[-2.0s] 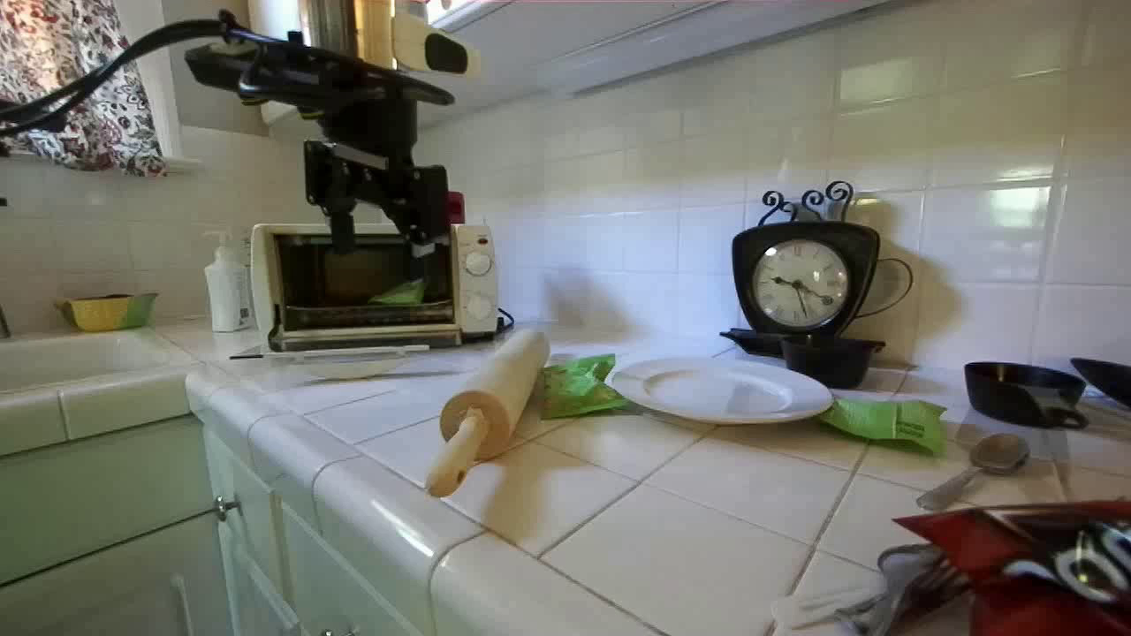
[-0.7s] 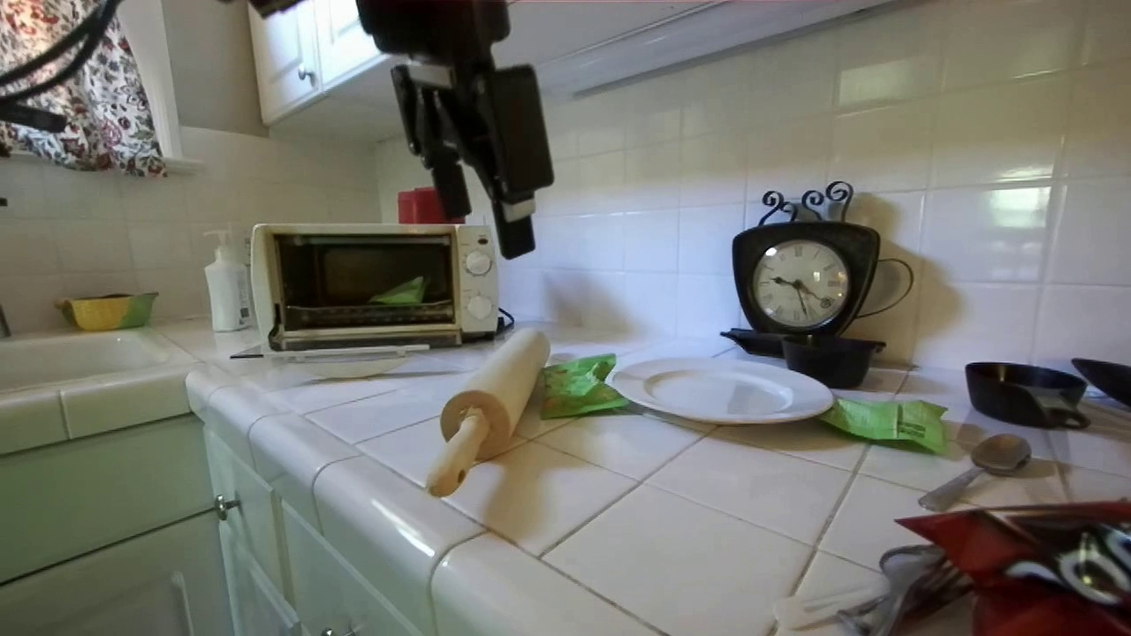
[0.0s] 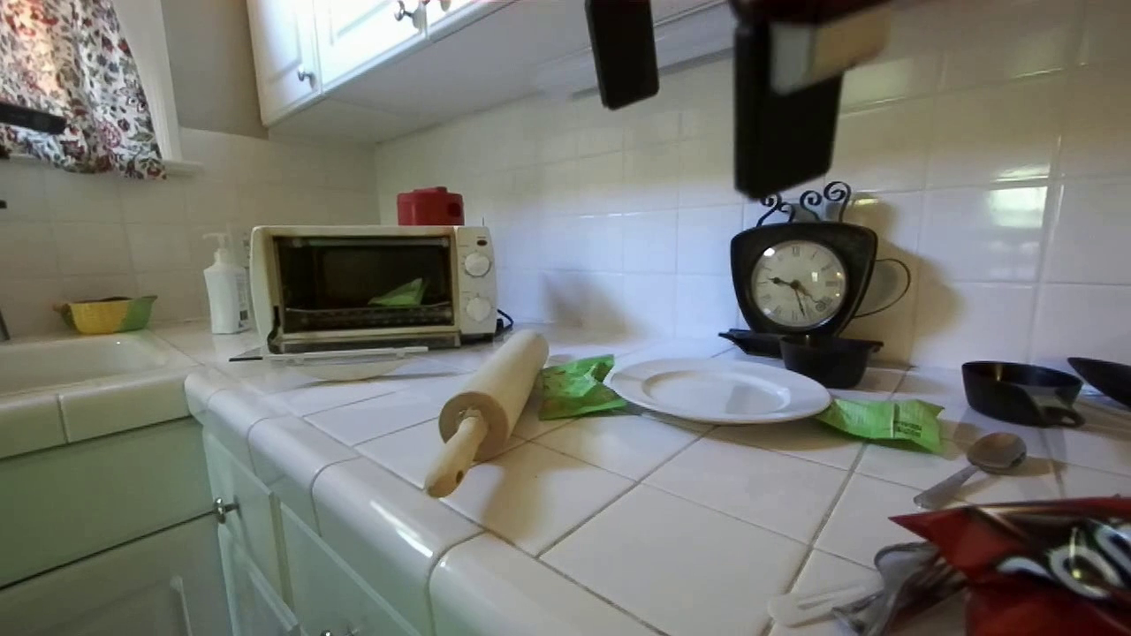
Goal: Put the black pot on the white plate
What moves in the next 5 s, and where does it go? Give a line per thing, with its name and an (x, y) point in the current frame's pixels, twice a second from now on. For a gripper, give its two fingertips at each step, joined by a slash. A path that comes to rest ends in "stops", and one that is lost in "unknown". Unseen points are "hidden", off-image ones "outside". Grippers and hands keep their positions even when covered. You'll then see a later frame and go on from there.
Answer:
gripper: (772, 184)/(634, 105) outside outside (1011, 110)/(780, 68) (1052, 288)/(834, 196) outside/(964, 235) outside/(1103, 180) outside/(1117, 156) (1129, 337)/(1069, 229) outside/(1129, 259) outside/(1107, 311)

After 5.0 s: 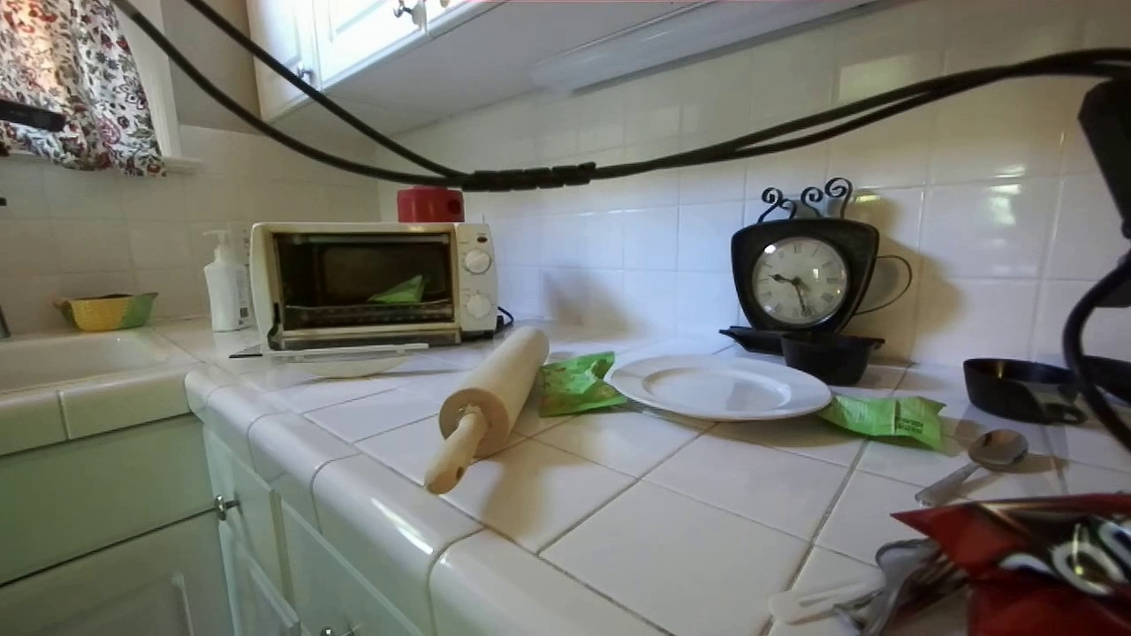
small black pot with handle: (1025, 394) (1025, 394) (1025, 394) (1025, 394) (1025, 394) (1025, 394) (1030, 389) (1034, 389) (1025, 386) (953, 369) (848, 334)
gripper: outside/(1107, 311) (1101, 421)/(1060, 306) (1101, 440)/(1061, 324) (1113, 479)/(1073, 358) (1078, 456)/(1046, 365) (1061, 416)/(1049, 385) (1057, 396)/(1053, 388) (1039, 361)/(1035, 353) (1044, 359)/(1040, 350) (921, 300)/(917, 294) (834, 269)/(830, 264)

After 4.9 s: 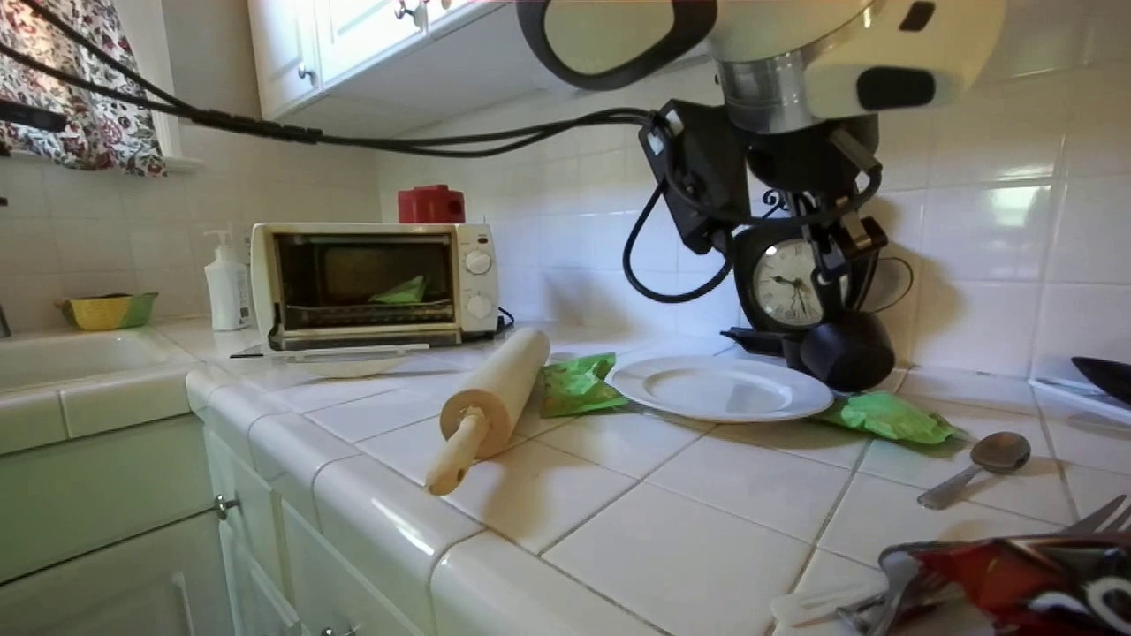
small black pot with handle: (843, 345) (876, 268) (813, 226) (781, 248) (761, 251) (768, 262) (735, 300) (666, 328) (704, 319) (733, 314) (689, 345)
gripper: (833, 275)/(829, 270) (852, 183)/(848, 178) (786, 163)/(783, 158) (748, 196)/(746, 190) (733, 190)/(731, 185) (751, 184)/(748, 179) (683, 253)/(680, 248) (610, 303)/(608, 298) (675, 276)/(673, 271) (693, 253)/(691, 248) (638, 296)/(637, 290)

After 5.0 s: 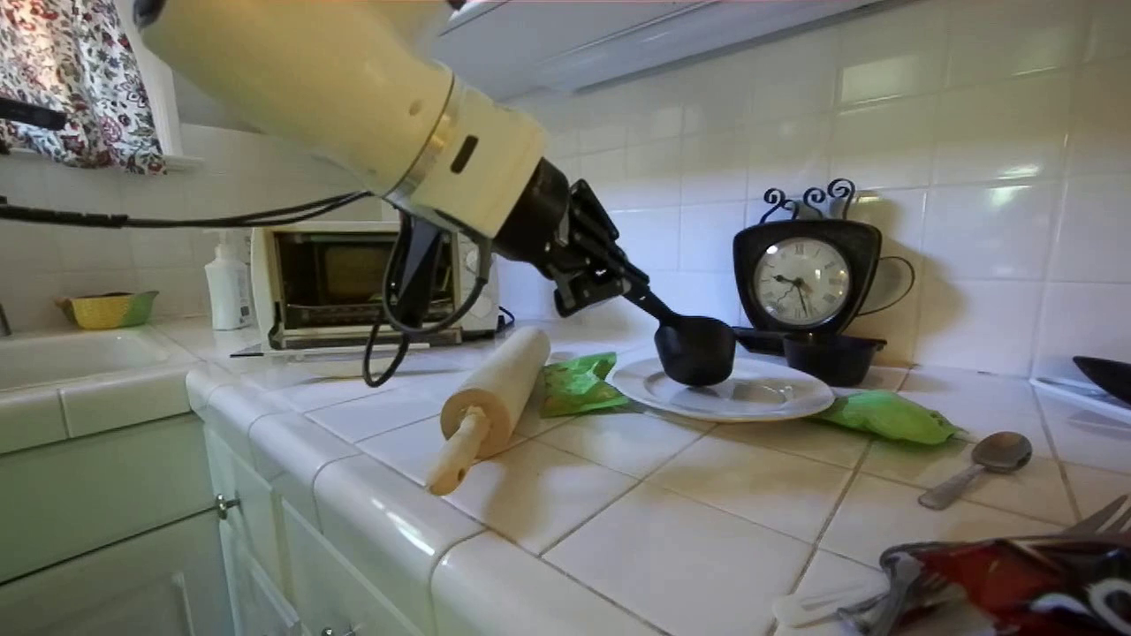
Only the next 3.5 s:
small black pot with handle: (689, 345) (697, 349) (709, 357) (705, 354) (702, 352) (715, 357) (718, 359) (694, 372)
gripper: (638, 296)/(637, 290) (634, 307)/(635, 302) (639, 311)/(639, 304) (632, 310)/(632, 304) (632, 308)/(633, 302) (644, 318)/(645, 311) (645, 322)/(645, 309) (610, 308)/(610, 253)

